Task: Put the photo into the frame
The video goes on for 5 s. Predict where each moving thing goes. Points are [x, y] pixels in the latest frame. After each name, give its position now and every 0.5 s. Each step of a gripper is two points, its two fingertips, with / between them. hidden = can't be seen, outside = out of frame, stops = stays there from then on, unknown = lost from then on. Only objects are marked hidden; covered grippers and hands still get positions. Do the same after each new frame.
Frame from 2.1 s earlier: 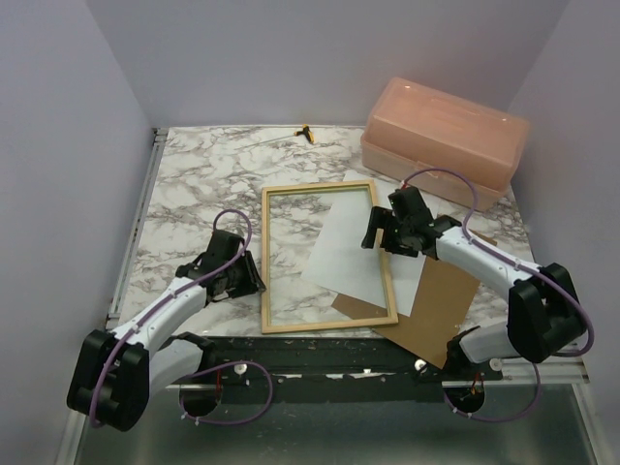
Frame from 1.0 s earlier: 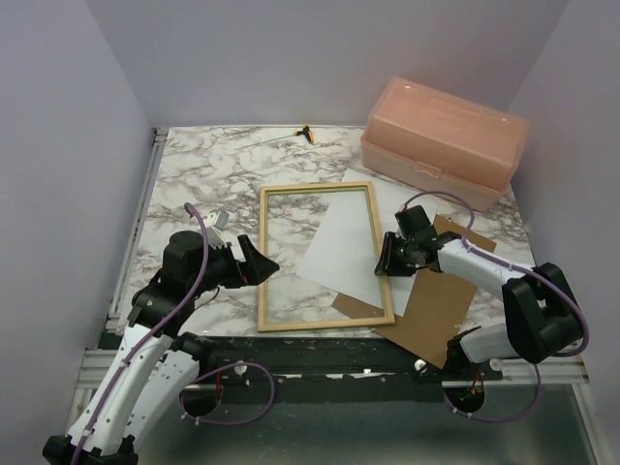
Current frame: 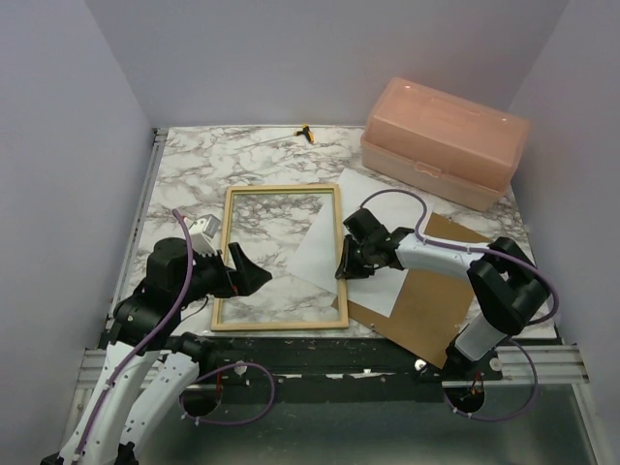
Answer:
wooden picture frame: [281, 256] [272, 254] [272, 254] [272, 254] [272, 254] [272, 254] [272, 254] [271, 254] stops
white photo sheet: [363, 240] [356, 239] [356, 238] [356, 238] [356, 238] [353, 235] [352, 233] [349, 232] [346, 231] [344, 231] [338, 233]
brown backing board: [417, 277] [417, 277] [417, 277] [417, 277] [417, 277] [416, 276] [416, 275] [408, 271] [401, 266] stops
robot's left gripper: [244, 275]/[271, 274] [248, 275]/[274, 275] [261, 285]/[283, 284] [277, 293]/[299, 289] [296, 298]/[320, 297] [319, 291]/[343, 288] [323, 288]/[347, 286] [316, 287]/[341, 285] stops
robot's right gripper: [337, 275]/[343, 276] [318, 270]/[339, 274] [345, 253]/[370, 264] [384, 260]/[406, 278] [393, 253]/[410, 272] [387, 243]/[400, 259] [384, 250]/[392, 262] [392, 250]/[404, 265] [383, 239]/[391, 254] [381, 247]/[386, 260] [377, 251]/[379, 261]

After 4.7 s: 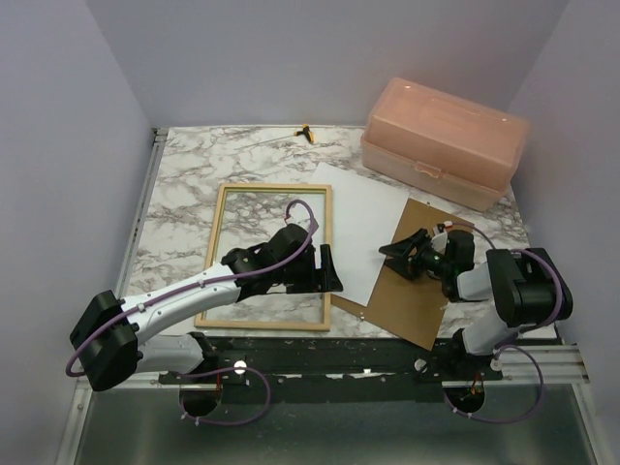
white photo sheet: [343, 232] [335, 233] [335, 233] [335, 233] [335, 233] [335, 233] [335, 233] [333, 231] [349, 220] [387, 200] [426, 176]
robot's right gripper: [380, 249]/[384, 261] [375, 248]/[377, 258] [377, 248]/[382, 259] [371, 270]/[381, 282] [360, 289]/[370, 304] [353, 289]/[362, 304] [356, 278]/[364, 289] [353, 263]/[358, 269] [364, 244]/[364, 244] [389, 229]/[389, 229] [420, 211]/[420, 211]

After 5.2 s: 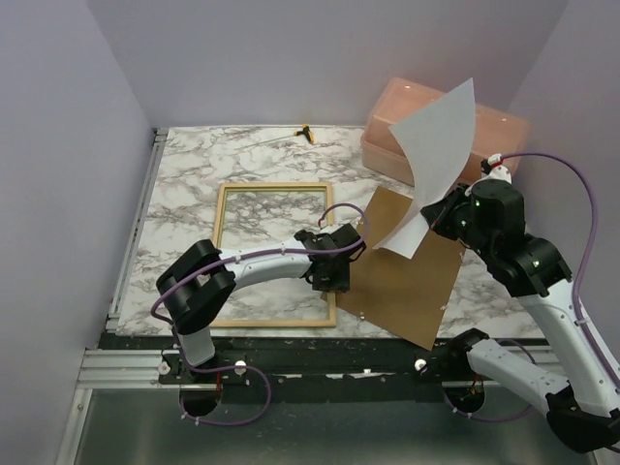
white photo sheet: [434, 169] [434, 175] [422, 175] [366, 203] [325, 223] [316, 260] [310, 274] [304, 268] [299, 258] [293, 253] [285, 252]
robot's left gripper: [330, 290]/[344, 290] [347, 290]/[362, 291] [323, 276]/[347, 275] [277, 263]/[302, 255] [245, 259]/[272, 250] [241, 261]/[267, 252] [241, 262]/[268, 253] [243, 264]/[271, 255] stops
robot's right gripper: [426, 209]/[426, 209] [429, 209]/[429, 209] [417, 208]/[417, 208] [375, 210]/[375, 210] [350, 196]/[350, 196] [349, 253]/[349, 253] [356, 287]/[357, 287] [352, 282]/[352, 282] [346, 273]/[346, 273] [337, 271]/[337, 271] [327, 266]/[327, 266]

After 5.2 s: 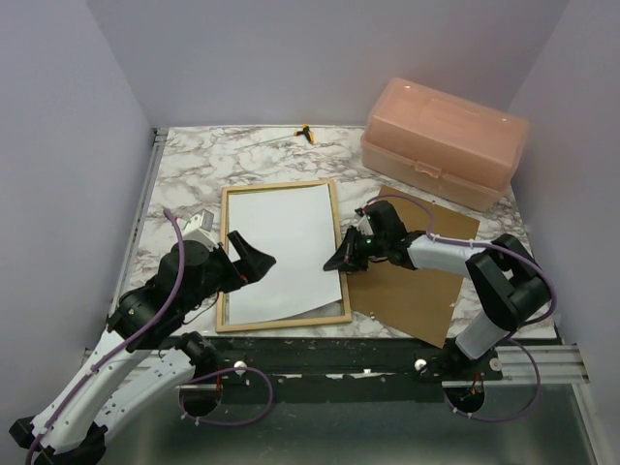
wooden picture frame: [281, 253] [281, 253] [281, 253] [281, 253] [281, 253] [281, 253] [278, 248] [273, 240] [258, 226] stops
white photo sheet: [282, 253] [281, 252] [280, 251] [280, 252] [281, 252] [281, 252] [278, 247] [273, 239] [258, 225] stops
robot's left gripper: [246, 267]/[273, 258] [247, 269]/[274, 260] [247, 270]/[274, 261] [247, 270]/[274, 261] [247, 271]/[274, 262] [248, 271]/[275, 262] [250, 271]/[277, 262] [250, 271]/[277, 263] [251, 273]/[279, 264] [265, 276]/[292, 268] [296, 293]/[326, 286]
robot's right gripper: [325, 268]/[325, 268] [321, 268]/[321, 268] [323, 269]/[324, 270] [316, 261]/[327, 267] [330, 251]/[353, 257] [346, 278]/[362, 282] [339, 283]/[347, 285] [331, 273]/[333, 274] [309, 262]/[311, 263] [304, 262]/[323, 268] [348, 255]/[367, 267]

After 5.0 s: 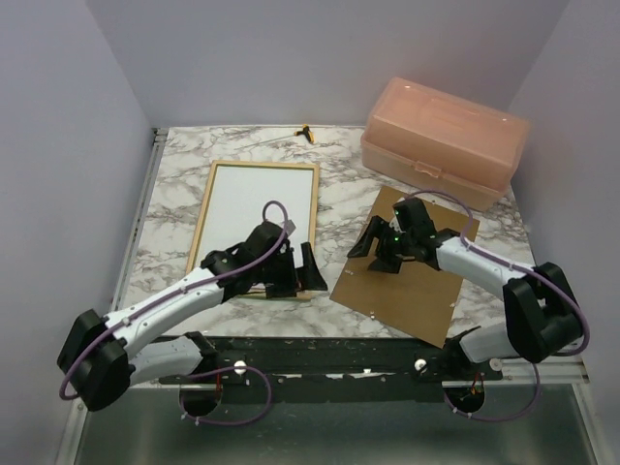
brown backing board: [408, 263] [408, 263] [408, 263] [408, 263] [408, 263] [399, 263] [378, 262] [350, 262] [333, 267] [326, 268] [319, 266]
robot's left gripper: [297, 293]/[326, 287] [342, 283]/[375, 284] [338, 260]/[372, 261] [334, 251]/[365, 249] [348, 248]/[378, 246] [346, 255]/[375, 252] [335, 258]/[366, 256] [292, 267]/[326, 266] [266, 261]/[302, 262] [265, 262]/[301, 260] [261, 270]/[293, 263]
robot's right gripper: [349, 255]/[368, 267] [397, 257]/[421, 276] [440, 250]/[465, 276] [453, 260]/[475, 287] [445, 265]/[466, 290] [435, 254]/[455, 279] [424, 246]/[441, 270] [384, 249]/[401, 269] [368, 258]/[386, 277] [368, 261]/[386, 280] [353, 262]/[373, 279]

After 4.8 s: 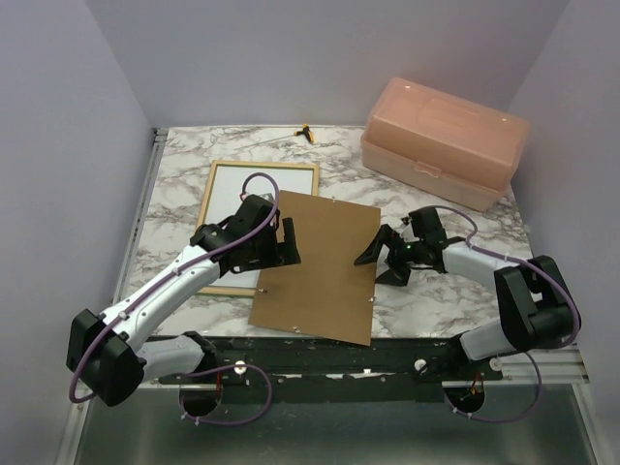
brown backing board: [320, 266] [318, 264] [315, 264] [313, 259] [315, 254] [316, 254] [315, 251] [301, 219] [301, 234] [306, 242] [304, 258]
robot's left gripper: [265, 264]/[298, 259] [259, 275]/[291, 268] [243, 270]/[274, 261] [262, 255]/[285, 247] [273, 246]/[287, 242] [282, 261]/[290, 258] [281, 259]/[281, 258] [268, 243]/[269, 243] [268, 255]/[269, 255] [272, 261]/[273, 262] [272, 265]/[272, 265]
robot's right gripper: [356, 263]/[376, 280] [359, 267]/[381, 283] [354, 270]/[373, 286] [349, 269]/[365, 285] [351, 270]/[367, 286] [351, 272]/[368, 286] [360, 269]/[380, 283] [359, 252]/[375, 263] [350, 177]/[353, 179] [323, 145]/[324, 145] [334, 172]/[334, 173]

